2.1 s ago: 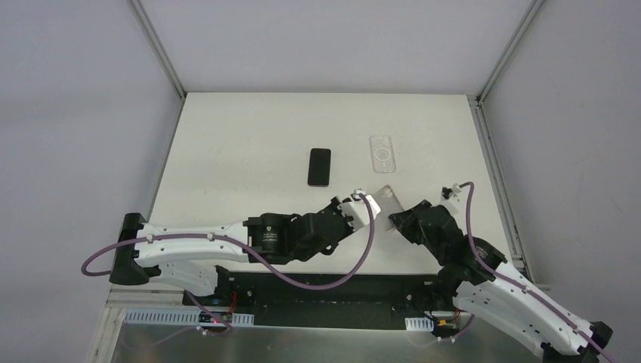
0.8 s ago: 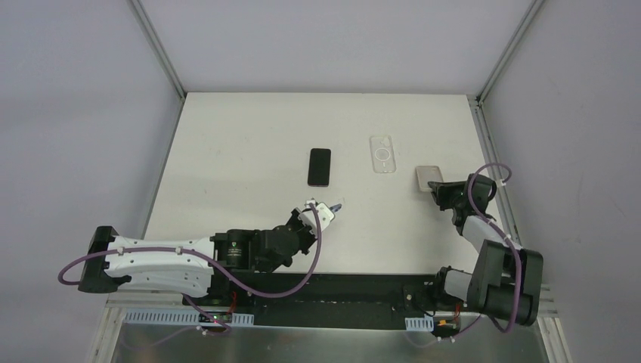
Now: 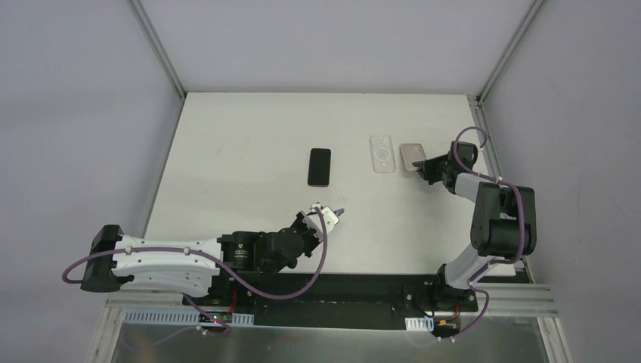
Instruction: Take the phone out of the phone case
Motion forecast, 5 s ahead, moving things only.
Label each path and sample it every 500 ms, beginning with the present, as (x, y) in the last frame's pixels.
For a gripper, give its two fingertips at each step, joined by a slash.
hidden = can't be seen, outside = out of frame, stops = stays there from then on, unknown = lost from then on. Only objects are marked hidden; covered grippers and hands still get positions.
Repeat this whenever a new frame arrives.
blue phone with black screen: (332, 217) (335, 220) (336, 221) (335, 222) (335, 223) (335, 223) (335, 223) (335, 221) (333, 214) (336, 204) (342, 197)
robot's left gripper: (324, 222)/(325, 223) (329, 224)/(330, 225) (330, 225)/(331, 226) (329, 226)/(329, 227) (328, 226)/(329, 227) (328, 226)/(329, 227) (328, 226)/(329, 227) (328, 226)/(329, 227) (323, 223)/(324, 224) (330, 209)/(330, 210) (335, 206)/(335, 207)
robot's right gripper: (415, 163)/(415, 166) (413, 162)/(413, 164) (412, 162)/(413, 164) (407, 166)/(409, 171) (405, 171)/(410, 179) (410, 173)/(417, 185) (411, 177)/(416, 186) (407, 177)/(412, 183) (409, 163)/(419, 175) (380, 173)/(391, 194) (369, 194)/(369, 195)

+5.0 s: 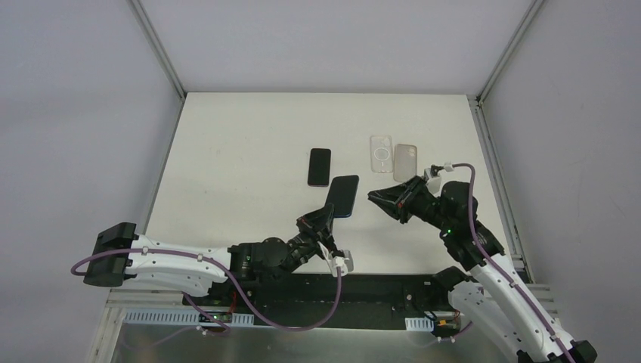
blue phone with black screen: (342, 197) (343, 197) (346, 198) (351, 199) (357, 201) (373, 219) (363, 221) (362, 219) (364, 214) stops
robot's left gripper: (335, 206)/(335, 207) (335, 206)/(336, 207) (338, 209)/(339, 210) (339, 208)/(339, 209) (321, 193)/(337, 217) (325, 196)/(341, 216) (345, 205)/(352, 219) (348, 209)/(353, 220) (355, 218)/(356, 224) (357, 222)/(358, 225) (361, 222)/(361, 223)
robot's right gripper: (369, 193)/(369, 196) (358, 192)/(360, 204) (352, 193)/(353, 198) (350, 197)/(351, 197) (363, 202)/(363, 203) (379, 222)/(379, 222) (368, 223)/(368, 223) (367, 222)/(367, 222) (369, 217)/(369, 217) stops

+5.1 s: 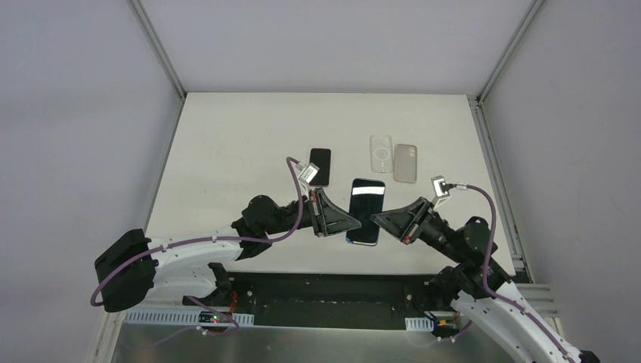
blue phone with black screen: (366, 212) (340, 203) (286, 175) (290, 169) (292, 164) (297, 160) stops
robot's left gripper: (361, 222)/(361, 222) (335, 205)/(335, 205) (284, 186)/(285, 186) (289, 173)/(290, 172) (293, 165)/(294, 165) (297, 163)/(298, 162) (299, 162)/(300, 162) (298, 165)/(301, 163) (294, 167)/(302, 163) (292, 167)/(302, 161) (284, 164)/(299, 157)
robot's right gripper: (370, 214)/(370, 214) (385, 215)/(395, 212) (385, 220)/(403, 224) (382, 224)/(400, 228) (378, 224)/(396, 229) stops

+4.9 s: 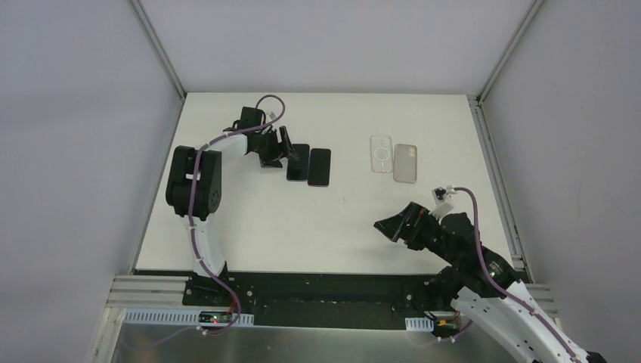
robot's left gripper: (284, 164)/(299, 157) (284, 163)/(300, 157) (290, 164)/(305, 159) (287, 164)/(303, 159) (268, 169)/(293, 162) (234, 169)/(266, 165) (201, 185)/(232, 181) (215, 182)/(244, 182) (204, 180)/(232, 174) (204, 180)/(232, 173) (209, 172)/(238, 169)
robot's right gripper: (376, 224)/(394, 230) (375, 224)/(394, 230) (375, 224)/(394, 230) (376, 223)/(395, 229) (390, 219)/(408, 227) (408, 185)/(429, 201) (440, 177)/(463, 196) (431, 173)/(455, 187) stops

